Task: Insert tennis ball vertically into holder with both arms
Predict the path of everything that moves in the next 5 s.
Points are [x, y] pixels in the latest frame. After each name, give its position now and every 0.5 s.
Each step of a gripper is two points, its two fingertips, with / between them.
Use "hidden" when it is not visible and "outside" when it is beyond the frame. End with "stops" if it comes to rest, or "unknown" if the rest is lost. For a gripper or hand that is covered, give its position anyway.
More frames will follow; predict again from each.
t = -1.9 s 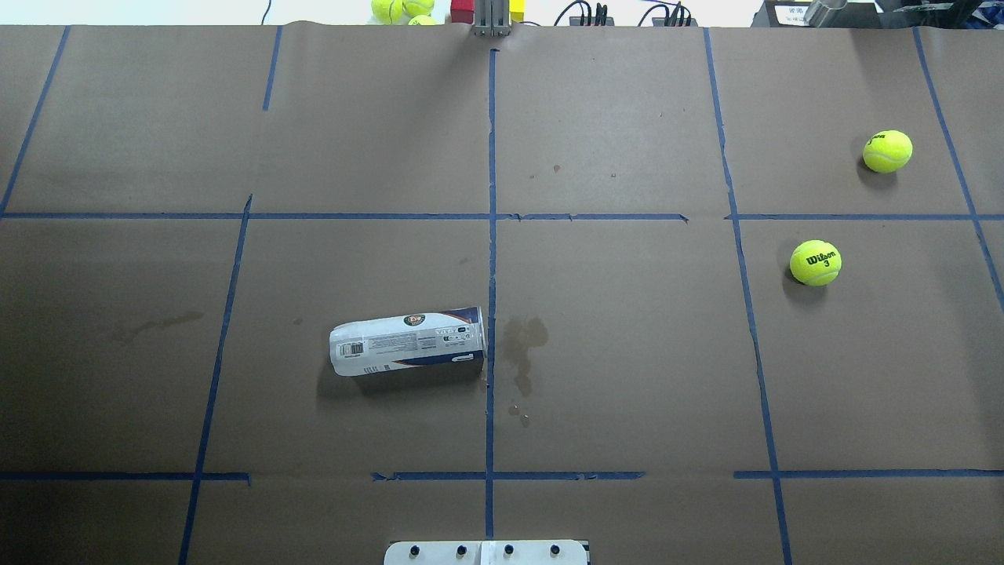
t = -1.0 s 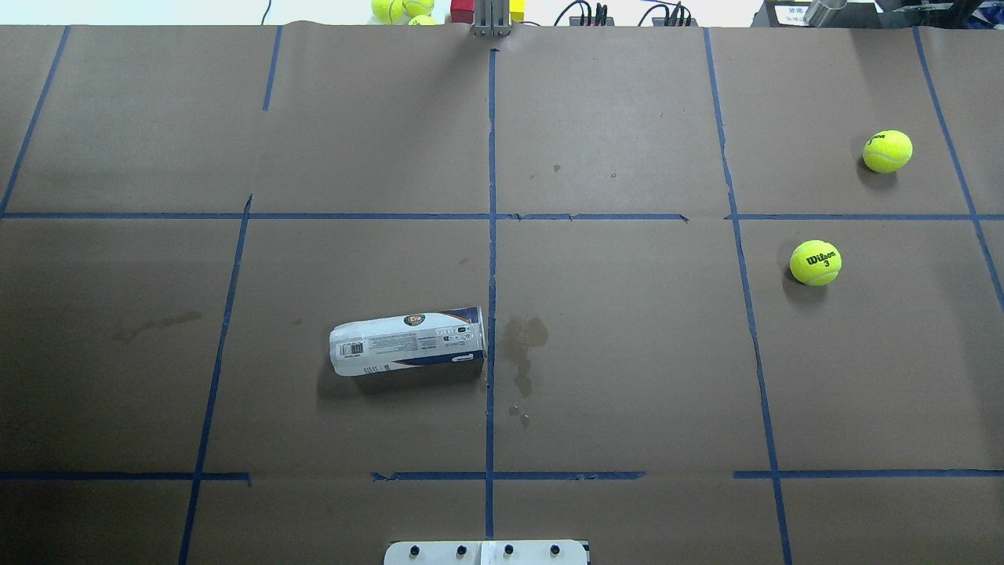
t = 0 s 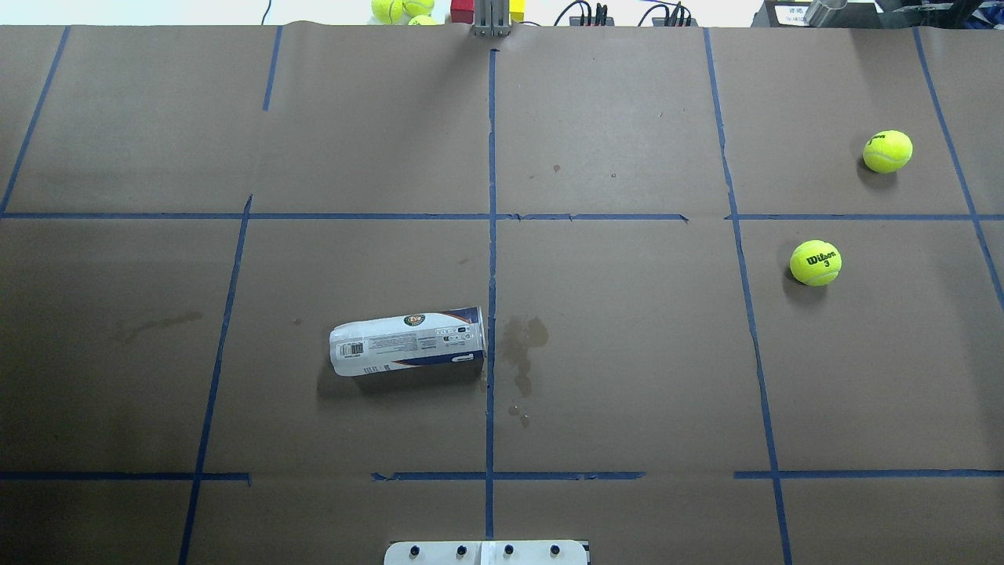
robot's left gripper: outside outside [100, 88]/[127, 141] [260, 129]/[276, 190] [368, 197]/[390, 260] [419, 259]/[439, 325] [451, 277]/[466, 340] [458, 293]/[471, 354] [455, 302]/[467, 362] [457, 313]/[467, 373] [462, 313]/[471, 372]

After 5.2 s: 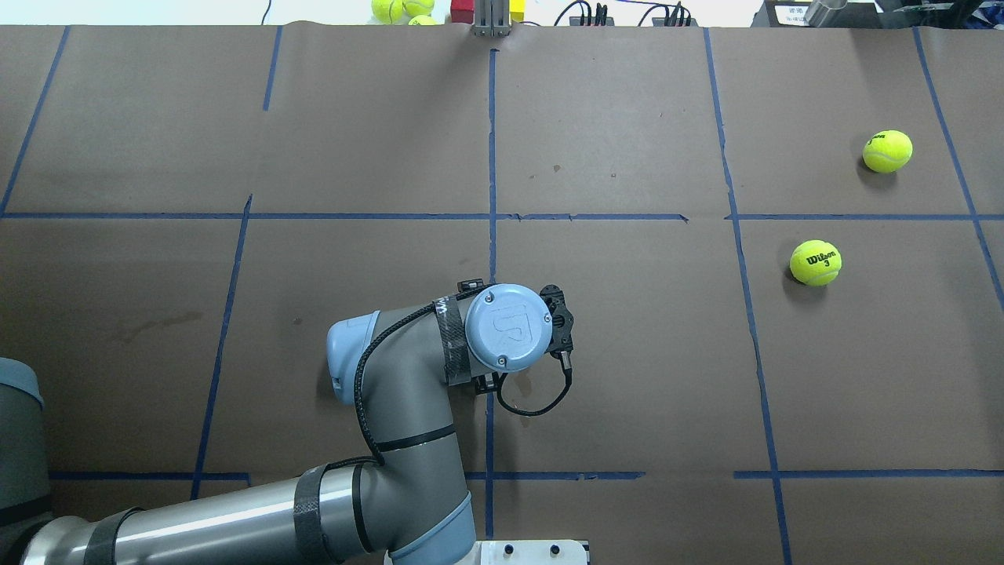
tennis ball can: hidden hidden hidden hidden hidden [515, 254] [529, 228] [539, 194] [507, 193] [498, 201] [492, 209]
robot's left gripper: [465, 310]/[475, 368] [462, 311]/[471, 368] [460, 312]/[469, 368] [467, 314]/[475, 362] [487, 296]/[497, 345] [535, 228]/[553, 286] [574, 158]/[612, 218] [541, 122]/[584, 179] [504, 140]/[541, 188] [487, 154]/[521, 198] [480, 173]/[513, 215]

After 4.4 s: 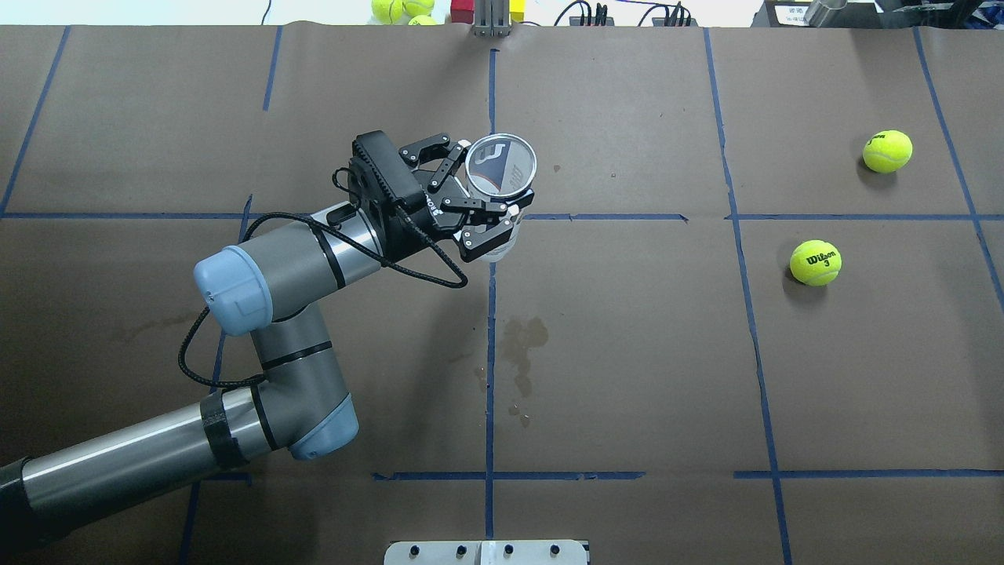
tennis ball can: [499, 199] [494, 207] [488, 215] [487, 218] [488, 218] [488, 218] [488, 218] [489, 222] [490, 228] [492, 235] [492, 241]
yellow tennis ball with logo: [814, 262] [814, 262] [814, 262] [814, 262] [814, 262] [814, 262] [814, 262] [798, 250] [770, 230] [716, 202] [691, 199]
robot's left gripper: [490, 151]/[525, 196] [481, 171]/[514, 213] [480, 174]/[514, 215] [483, 172]/[518, 214] [483, 171]/[518, 214] [482, 172]/[518, 215] [481, 172]/[517, 215] [482, 172]/[517, 215] [482, 172]/[518, 216] [486, 181]/[521, 225] [484, 190]/[519, 234]
robot's right gripper: outside outside [963, 185]/outside [855, 203]/[906, 188] [805, 226]/[857, 209] [793, 249]/[842, 230] [783, 266]/[830, 246] [790, 270]/[824, 256] [762, 249]/[796, 235] [683, 203]/[726, 196] [647, 199]/[694, 195]

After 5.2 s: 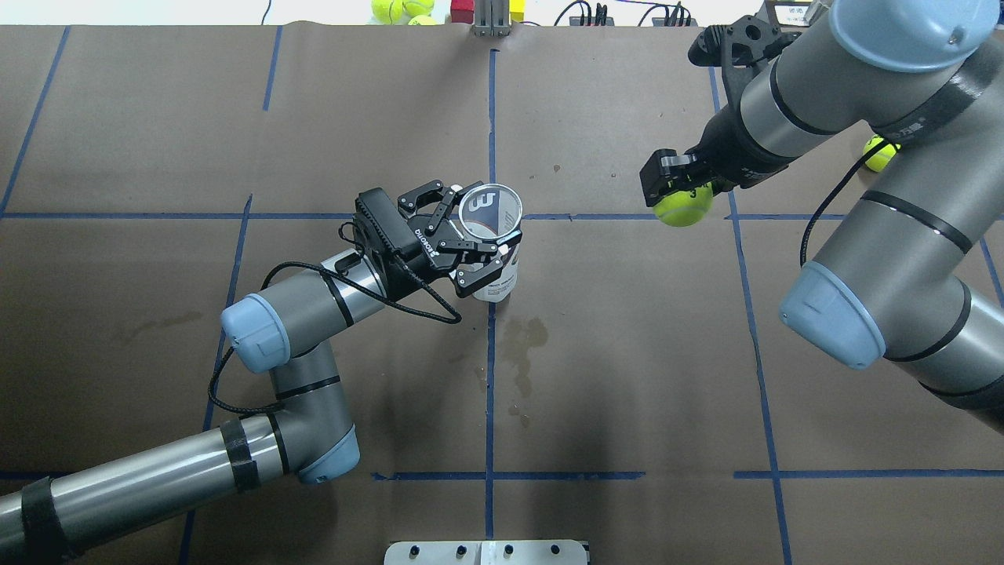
yellow tennis ball with logo: [682, 199] [613, 183] [544, 167] [494, 161] [490, 182] [485, 203] [489, 229] [494, 257] [497, 278] stops
robot's right gripper: [631, 194]/[680, 192] [582, 185]/[634, 186] [507, 161]/[562, 167] [462, 156]/[517, 162] [455, 183]/[508, 186] [458, 200]/[510, 202] [452, 210]/[519, 210] [448, 205]/[523, 205] [529, 152]/[603, 148] [689, 104]/[756, 84] [823, 91]/[880, 61]

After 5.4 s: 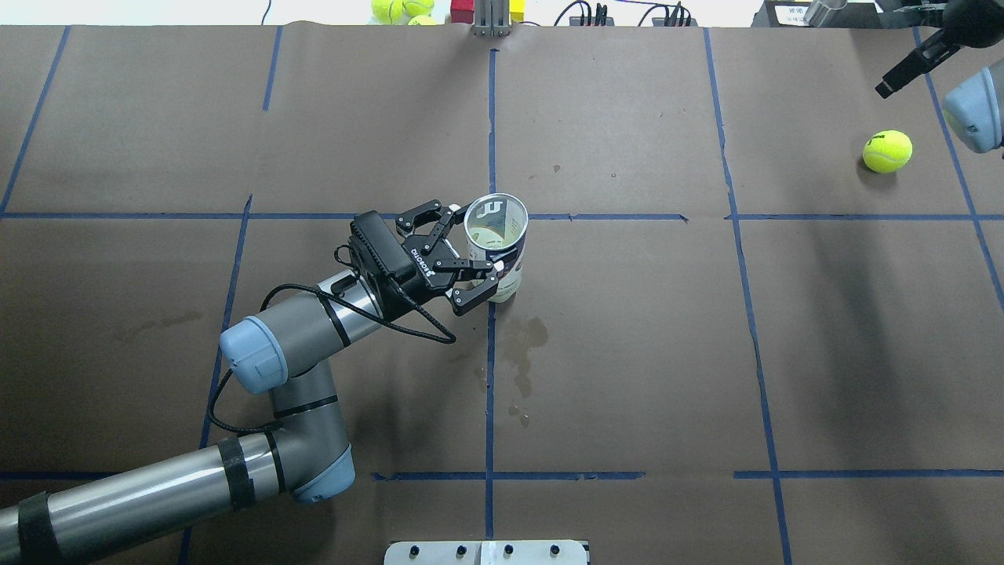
yellow tennis ball: [886, 151] [886, 151] [886, 151] [886, 151] [886, 151] [882, 147] [847, 128] [756, 105] [649, 136] [539, 188] [519, 192]
robot's right gripper: [881, 94]/[925, 64] [901, 125]/[941, 95] [882, 156]/[920, 126] [878, 170]/[918, 139] [873, 176]/[913, 144] [873, 173]/[908, 144] [835, 141]/[864, 122] [729, 120]/[763, 113] [596, 160]/[642, 159] [505, 201]/[556, 201] [484, 209]/[534, 210]

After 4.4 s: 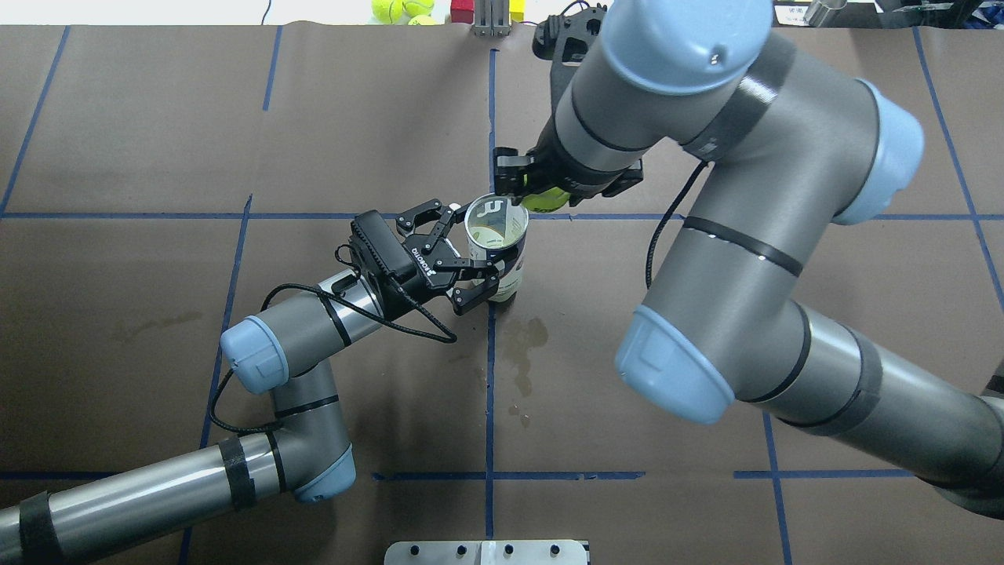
yellow tennis ball: [543, 187] [523, 191] [504, 196] [501, 221] [497, 247] stops
robot's left gripper: [483, 208]/[515, 249] [484, 209]/[516, 250] [484, 208]/[516, 249] [484, 208]/[516, 249] [483, 207]/[516, 248] [481, 202]/[515, 246] [472, 185]/[513, 233] [474, 167]/[517, 218] [467, 153]/[511, 205] [466, 131]/[512, 185] [434, 104]/[482, 154]
robot's right gripper: [518, 196]/[568, 197] [485, 209]/[536, 209] [472, 205]/[522, 205] [462, 205]/[529, 206] [457, 205]/[534, 205] [457, 201]/[535, 200] [475, 185]/[553, 183] [544, 139]/[623, 132] [696, 99]/[767, 79] [858, 93]/[921, 60] [986, 109]/outside

